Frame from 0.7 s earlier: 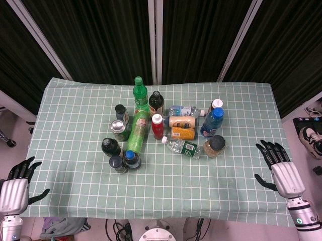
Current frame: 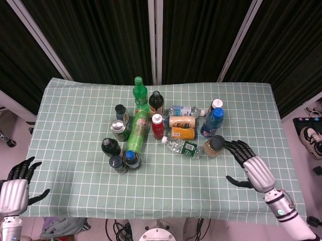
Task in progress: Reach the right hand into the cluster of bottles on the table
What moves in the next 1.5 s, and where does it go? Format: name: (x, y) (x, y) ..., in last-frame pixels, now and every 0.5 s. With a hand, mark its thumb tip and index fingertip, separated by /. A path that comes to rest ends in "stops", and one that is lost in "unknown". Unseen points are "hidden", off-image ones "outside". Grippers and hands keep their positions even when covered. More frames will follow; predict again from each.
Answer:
left robot hand: (49, 190)/(41, 163) (45, 194)/(37, 167) (41, 196)/(32, 170) (39, 197)/(28, 171)
right robot hand: (226, 177)/(224, 146) (167, 176)/(159, 140) (135, 169)/(128, 140) (134, 161)/(128, 143)

